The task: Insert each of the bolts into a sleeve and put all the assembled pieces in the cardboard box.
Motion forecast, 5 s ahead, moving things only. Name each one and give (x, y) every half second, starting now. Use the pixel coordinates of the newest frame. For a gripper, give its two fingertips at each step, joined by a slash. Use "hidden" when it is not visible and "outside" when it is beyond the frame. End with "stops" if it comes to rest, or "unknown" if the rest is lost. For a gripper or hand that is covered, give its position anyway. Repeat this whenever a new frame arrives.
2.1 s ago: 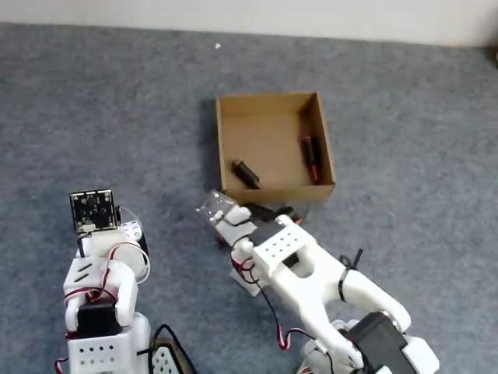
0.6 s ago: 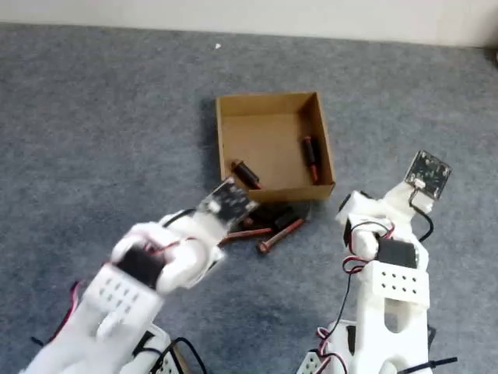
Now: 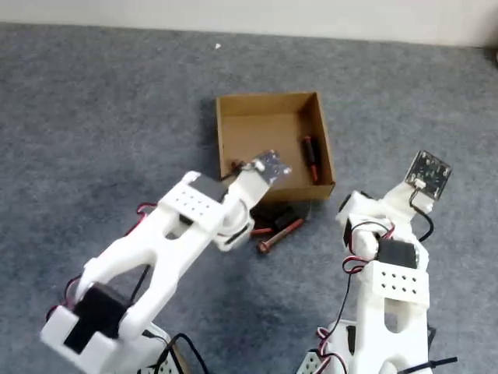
copper bolt: hidden hidden (233, 204) (233, 201) hidden hidden hidden hidden (211, 180) (221, 169) (231, 164)
copper bolt: (244, 235) (244, 232) (244, 222) (242, 221) (243, 223) (240, 233) stops
black sleeve: hidden hidden hidden hidden hidden hidden hidden hidden (301, 207) (271, 207) (247, 207)
bolt with black sleeve: (247, 175) (247, 171) hidden hidden hidden hidden hidden hidden (244, 159) stops
left gripper: (227, 212)/(235, 227) (236, 205)/(240, 223) (235, 197)/(237, 215) (233, 192)/(233, 210) (239, 198)/(239, 214) (245, 206)/(245, 216) (235, 192)/(238, 200) (219, 182)/(226, 187) (206, 174)/(219, 175) (215, 162)/(230, 163) (223, 155)/(242, 156)
right gripper: (361, 218)/(373, 224) (361, 218)/(373, 224) (361, 218)/(373, 224) (361, 218)/(373, 224) (360, 221)/(373, 227) (360, 221)/(373, 228) (360, 221)/(373, 228) (328, 213)/(343, 217) (291, 205)/(308, 205) (261, 207)/(279, 201) (237, 209)/(255, 197)

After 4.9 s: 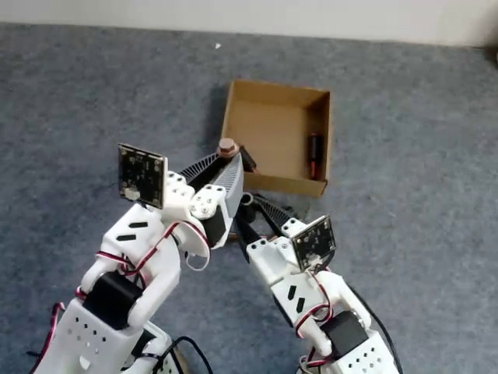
copper bolt: (230, 161) (240, 173) (263, 194) (284, 209) (297, 209) (289, 169) (285, 132) (293, 152) hidden hidden (298, 157)
black sleeve: (247, 207) (247, 207) (263, 202) (284, 210) (297, 210) (289, 169) (285, 130) hidden hidden hidden (299, 153)
left gripper: (222, 152)/(240, 153) (231, 163)/(249, 165) (240, 185)/(267, 195) (191, 184)/(204, 189) (159, 192)/(164, 193) (154, 199)/(159, 199) stops
right gripper: (237, 209)/(255, 197) (237, 209)/(255, 197) (257, 204)/(273, 194) (275, 207)/(293, 203) (287, 207)/(306, 204) (279, 166)/(298, 164) (275, 128)/(293, 126) (286, 143)/(308, 141) (283, 183)/(304, 181) (275, 212)/(296, 212) (275, 217)/(294, 218)

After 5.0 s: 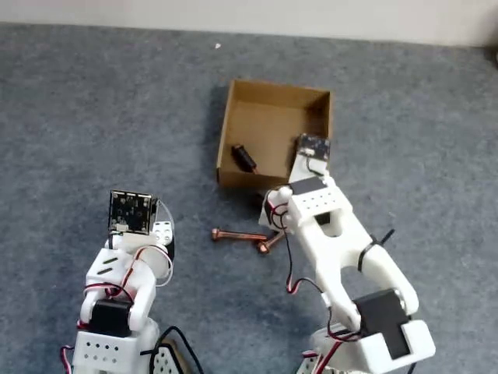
copper bolt: (280, 235) (280, 235) (283, 241) (286, 247) stops
left gripper: (154, 199)/(159, 199) (154, 199)/(159, 199) (154, 199)/(159, 199) (154, 199)/(159, 199) (154, 199)/(159, 199) (174, 213)/(179, 215) (204, 222)/(212, 224) (219, 232)/(237, 228) (217, 229)/(235, 223) (216, 228)/(233, 221) (211, 227)/(225, 221)
right gripper: (275, 217)/(294, 218) (280, 212)/(295, 215) (286, 206)/(301, 209) (293, 200)/(307, 203) (300, 219)/(315, 223) (328, 221)/(342, 225) (338, 215)/(352, 221) (350, 217)/(363, 224) stops

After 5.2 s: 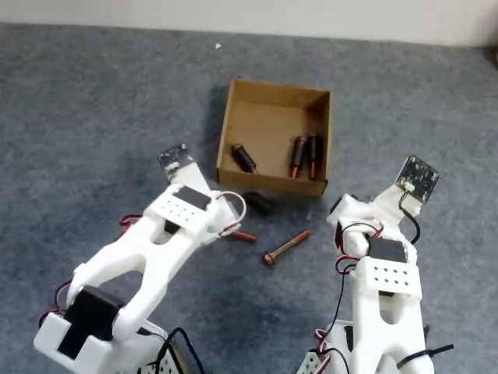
copper bolt: (230, 231) (226, 234) (222, 237) (218, 240) (211, 220) (203, 199) (200, 183) (218, 188) (231, 194) (235, 200) (232, 198)
black sleeve: hidden hidden hidden hidden hidden (294, 209) (261, 219) (250, 220) (246, 221) (247, 222) (242, 225)
left gripper: (208, 226)/(221, 221) (207, 226)/(219, 221) (206, 226)/(218, 221) (205, 226)/(216, 221) (198, 203)/(212, 199) (189, 180)/(205, 177) (181, 166)/(199, 161) (200, 170)/(219, 168) (213, 177)/(232, 176) (218, 181)/(237, 181) (216, 180)/(234, 180)
right gripper: (350, 217)/(363, 224) (350, 217)/(363, 224) (350, 217)/(363, 224) (350, 217)/(363, 224) (318, 210)/(334, 213) (284, 209)/(302, 207) (251, 222)/(268, 213) (240, 223)/(257, 212) (236, 224)/(252, 211) (235, 225)/(251, 212) (232, 229)/(247, 214)

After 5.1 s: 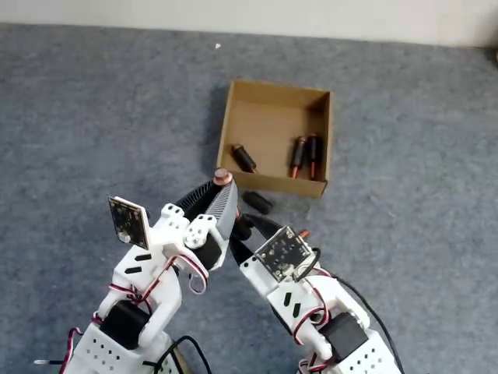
copper bolt: (232, 198) (240, 219) (259, 225) (277, 228) (278, 172) (276, 141) (273, 144) hidden (286, 151) stops
black sleeve: (241, 226) (244, 226) (257, 224) (275, 226) (277, 170) (276, 138) (272, 141) hidden (286, 143) stops
left gripper: (216, 180)/(233, 179) (223, 204)/(241, 205) (200, 214)/(220, 217) (150, 213)/(157, 214) (148, 221)/(155, 222) stops
right gripper: (231, 230)/(247, 215) (233, 228)/(248, 213) (248, 224)/(264, 213) (265, 227)/(282, 219) (266, 170)/(285, 165) (265, 139)/(284, 135) (266, 146)/(285, 141) (264, 163)/(286, 156) (253, 192)/(272, 182) (249, 206)/(265, 196) (267, 201)/(281, 194)

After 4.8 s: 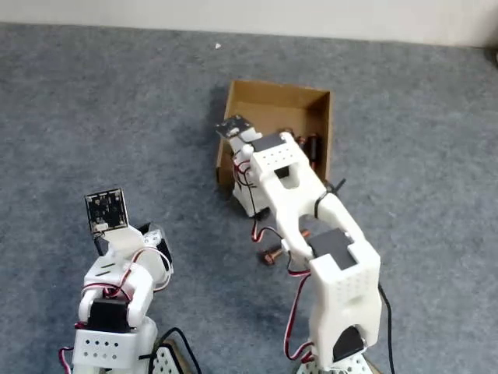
copper bolt: (286, 247) (286, 247) (286, 247) (286, 247) (286, 247) (286, 247) hidden hidden (184, 217) stops
left gripper: (149, 224)/(154, 224) (149, 221)/(154, 222) (148, 218)/(153, 221) (185, 224)/(191, 231) (241, 242)/(250, 253) (272, 246)/(281, 258) (261, 227)/(269, 235) (216, 205)/(224, 206) (171, 206)/(178, 200) (156, 210)/(169, 204) (147, 204)/(161, 210)
right gripper: (252, 207)/(265, 199) (289, 191)/(303, 187) (342, 209)/(356, 213) (383, 206)/(395, 214) stops

